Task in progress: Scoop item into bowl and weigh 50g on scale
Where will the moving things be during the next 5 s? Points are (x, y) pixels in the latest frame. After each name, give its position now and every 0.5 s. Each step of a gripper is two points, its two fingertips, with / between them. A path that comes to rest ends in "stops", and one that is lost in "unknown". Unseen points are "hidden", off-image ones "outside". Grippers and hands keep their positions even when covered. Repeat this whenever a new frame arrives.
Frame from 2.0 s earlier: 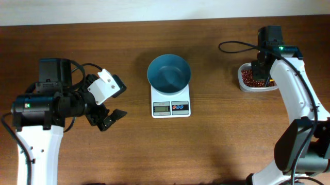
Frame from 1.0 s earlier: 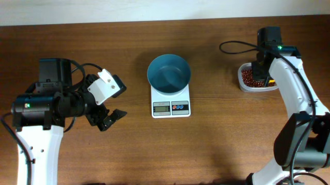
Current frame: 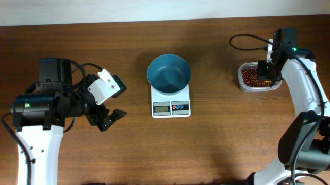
yellow measuring scoop: (267, 80) (265, 80) (264, 80) (262, 81) (261, 78) (260, 78) stops
right gripper: (267, 78)/(267, 81) (265, 78)/(265, 81) (264, 78)/(264, 81) (263, 79)/(263, 82) (265, 78)/(264, 81) (263, 78)/(262, 81) (261, 78)/(260, 81) stops

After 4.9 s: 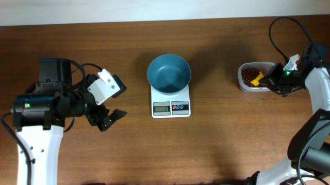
yellow measuring scoop: (258, 79) (259, 79) (259, 79) (258, 79) (256, 81) (259, 81) (258, 79) (265, 77) (258, 70) (239, 68) (205, 69)
right gripper: (260, 79)/(259, 82) (261, 82)/(260, 84) (264, 82)/(263, 85) (262, 82)/(261, 85) (259, 88)/(258, 90) (264, 88)/(262, 90) (264, 86)/(262, 89) (271, 86)/(269, 88) (265, 80)/(263, 83) (248, 77)/(246, 80) (219, 77)/(217, 80)

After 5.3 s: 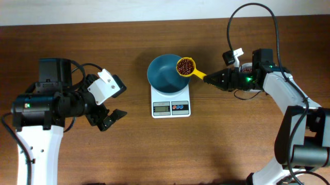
yellow measuring scoop: (190, 69) (189, 66) (184, 68) (181, 67) (178, 65) (178, 63) (178, 63) (180, 65) (180, 67) (180, 69) (180, 71)
right gripper: (205, 77)/(204, 80) (204, 74)/(202, 77) (198, 75)/(196, 78) (195, 74)/(193, 77) (192, 72)/(190, 75) (190, 70)/(189, 73) (191, 70)/(189, 73) (192, 72)/(190, 75) (191, 73)/(190, 76) (191, 75)/(190, 78) (190, 77)/(189, 79)

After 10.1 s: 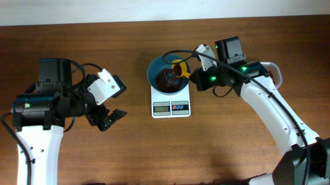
yellow measuring scoop: (181, 70) (181, 68) (181, 68) (181, 68) (181, 67) (178, 64) (178, 63) (177, 64) (176, 69) stops
right gripper: (191, 76)/(190, 79) (190, 75)/(189, 77) (190, 74)/(189, 77) (190, 74)/(189, 77) (190, 74)/(189, 76) (188, 71)/(187, 74) (187, 70)/(186, 73) (187, 71)/(186, 73) (185, 75)/(184, 78) stops

